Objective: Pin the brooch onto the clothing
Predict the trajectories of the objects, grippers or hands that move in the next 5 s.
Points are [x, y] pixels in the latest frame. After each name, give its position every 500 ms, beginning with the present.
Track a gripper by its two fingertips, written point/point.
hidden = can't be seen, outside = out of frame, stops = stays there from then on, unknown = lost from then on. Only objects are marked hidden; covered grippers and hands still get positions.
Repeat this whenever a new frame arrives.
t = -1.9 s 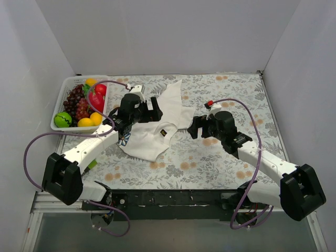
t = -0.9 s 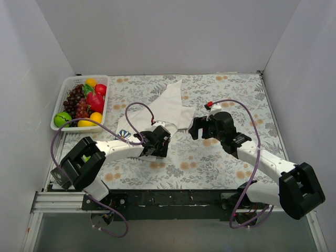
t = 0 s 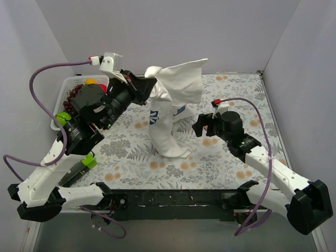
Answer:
white T-shirt: [173, 102] [168, 126] [153, 133] [153, 134] [153, 134] [153, 134] [153, 134] [153, 134] [153, 134] [148, 124] [135, 125]
robot's left gripper: [156, 78]/[157, 78] [160, 69]/[161, 69] [129, 78]/[144, 70] [135, 93]/[150, 85] [134, 105]/[149, 99] [159, 115]/[175, 118] [179, 147]/[193, 157] [187, 163]/[197, 173] [190, 160]/[190, 161] [159, 105]/[160, 105] [121, 99]/[123, 99]
robot's right gripper: [193, 126]/[208, 121] [191, 127]/[206, 122] [190, 142]/[203, 136] [186, 158]/[196, 151] [177, 166]/[187, 158] [187, 149]/[202, 143] [204, 139]/[221, 137] [209, 140]/[227, 138] [211, 139]/[228, 138] [193, 139]/[209, 135] [168, 136]/[181, 129]

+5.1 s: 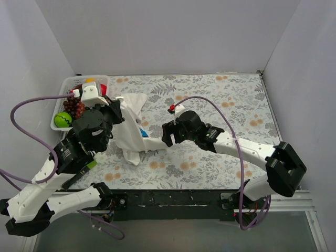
white T-shirt: [131, 126] [140, 117] [159, 122] [160, 135] [160, 136] [159, 136] [159, 136] [160, 133] [162, 103] [152, 95] [158, 115]
robot's left gripper: [118, 100]/[119, 99] [149, 63]/[151, 63] [163, 64]/[164, 64] [118, 105]/[119, 105] [114, 114]/[115, 114] [118, 114]/[119, 114] [120, 114]/[121, 114] [121, 111]/[122, 111] [116, 46]/[117, 46] [57, 16]/[59, 16] [76, 15]/[78, 14]
robot's right gripper: [162, 139]/[174, 132] [165, 135]/[177, 127] [176, 131]/[191, 124] [186, 135]/[201, 130] [193, 145]/[207, 142] [194, 142]/[204, 143] [194, 142]/[201, 143] [196, 137]/[196, 137] [218, 70]/[218, 70] [253, 55]/[253, 55] [253, 48]/[253, 48]

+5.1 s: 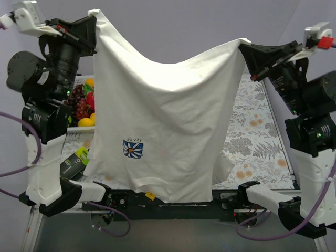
white T-shirt: [162, 123] [173, 82] [175, 75] [173, 101] [176, 87] [176, 70] [171, 109] [166, 149] [165, 138] [163, 138] [164, 142]
robot's left gripper: [91, 15]/[93, 15] [96, 12]/[97, 12] [65, 22]/[66, 21] [87, 23]/[89, 22] [109, 23]/[110, 23] [74, 26]/[76, 25] [71, 36]/[72, 35] [117, 63]/[118, 62] [115, 69]/[116, 68] [113, 71]/[114, 70] [110, 74]/[124, 66]
robot's right gripper: [241, 43]/[241, 43] [243, 25]/[243, 25] [271, 30]/[271, 30] [254, 28]/[254, 28] [240, 14]/[240, 14] [263, 28]/[263, 28] [272, 43]/[272, 43] [217, 75]/[217, 75] [213, 80]/[213, 80] [205, 79]/[205, 79] [198, 78]/[206, 78]

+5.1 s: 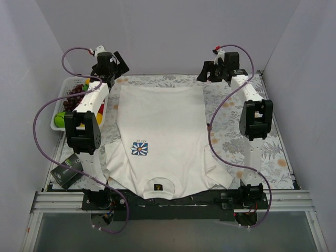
small round brooch: [208, 127] [208, 127] [208, 127] [208, 127] [208, 127] [208, 127] [208, 127] [208, 125] [215, 117] [214, 110] [194, 111]
robot's left gripper: [111, 75]/[125, 66] [117, 83]/[132, 74] [162, 118]/[177, 113] [191, 125]/[199, 123] [196, 128]/[202, 127] [199, 128]/[204, 126] [201, 128]/[204, 127] [202, 128]/[203, 127] [202, 127]/[206, 127] [195, 113]/[206, 110] [146, 92]/[157, 87]
robot's right gripper: [197, 79]/[207, 79] [207, 100]/[217, 99] [206, 126]/[213, 127] [209, 124]/[215, 125] [209, 125]/[214, 127] [207, 125]/[211, 126] [208, 128]/[209, 129] [208, 126]/[208, 126] [216, 121]/[216, 121] [223, 109]/[223, 109] [192, 112]/[192, 112]

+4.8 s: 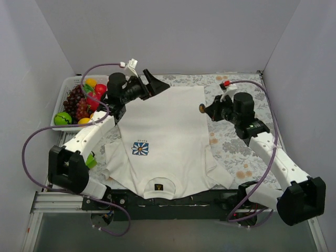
small round brooch: [202, 108] [179, 118] hidden [181, 118] [171, 126] [169, 124] [170, 123] [169, 121] [168, 119] [160, 112] [159, 109]
robot's left gripper: [160, 91]/[170, 86] [134, 101]/[147, 95] [137, 108]/[148, 100] [137, 107]/[148, 101] [148, 109]/[159, 107] [160, 120]/[167, 119] [166, 120]/[170, 119] [171, 120]/[172, 120] [169, 114]/[170, 114] [160, 109]/[160, 109] [157, 104]/[158, 104]
robot's right gripper: [205, 109]/[205, 109] [180, 119]/[180, 119] [179, 127]/[179, 127] [182, 120]/[182, 120] [171, 130]/[171, 130] [169, 127]/[169, 127] [170, 125]/[170, 125] [171, 127]/[171, 127] [179, 123]/[186, 116] [179, 112]/[194, 102] [166, 122]/[169, 117]

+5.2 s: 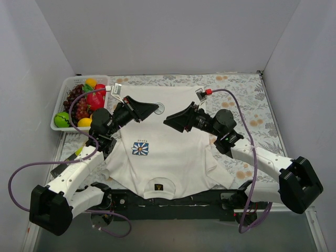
small round brooch: [159, 108] [159, 109] [160, 104] [166, 106] [173, 121] [174, 125] [175, 124] [175, 119] [174, 112] stops
robot's left gripper: [158, 105]/[158, 105] [157, 106]/[158, 106] [157, 105]/[158, 106] [152, 93]/[164, 100] [165, 108]/[171, 115] [175, 121]/[176, 123] [178, 121]/[178, 122] [172, 115]/[172, 115] [172, 108]/[172, 108] [173, 109]/[174, 109] [170, 100]/[175, 106]
robot's right gripper: [164, 120]/[167, 117] [160, 111]/[162, 110] [160, 109]/[160, 109] [171, 98]/[171, 98] [175, 123]/[175, 123] [175, 124]/[175, 124] [179, 121]/[181, 118] [182, 115]/[188, 109] [179, 112]/[181, 110] [177, 112]/[177, 112] [175, 116]/[175, 116]

